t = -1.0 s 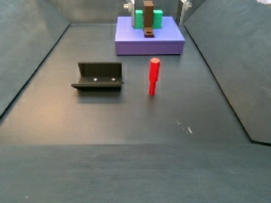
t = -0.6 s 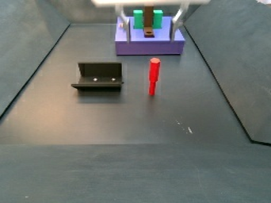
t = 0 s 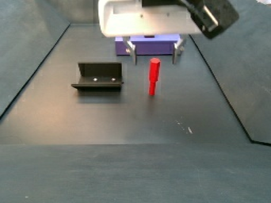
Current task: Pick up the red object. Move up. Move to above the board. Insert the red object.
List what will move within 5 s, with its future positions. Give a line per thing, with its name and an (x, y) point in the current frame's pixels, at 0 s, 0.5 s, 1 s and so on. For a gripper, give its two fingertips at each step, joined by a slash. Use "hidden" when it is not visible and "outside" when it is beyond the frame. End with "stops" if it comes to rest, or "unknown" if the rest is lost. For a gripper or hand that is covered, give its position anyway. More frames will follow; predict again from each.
red hexagonal peg: (154, 75) (154, 75) (154, 75) (158, 75) (156, 75) (156, 75) (153, 74) (154, 47) (163, 2) hidden hidden
gripper: (135, 62)/(171, 61) (139, 70)/(174, 70) (139, 74)/(173, 74) (148, 75)/(163, 75) (147, 74)/(163, 75) (147, 75)/(162, 75) (143, 73)/(159, 74) (144, 46)/(162, 47) outside outside outside

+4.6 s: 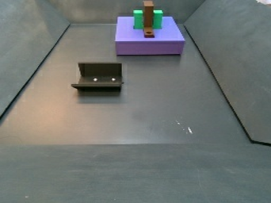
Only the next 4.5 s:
red hexagonal peg: hidden hidden hidden hidden (147, 7) (148, 12) (149, 16) (150, 19) (150, 22) (150, 24)
gripper: outside outside outside outside outside (141, 9)/(153, 9) (142, 11)/(154, 12) (144, 15)/(156, 16) (144, 19)/(155, 19) (143, 23)/(155, 23)

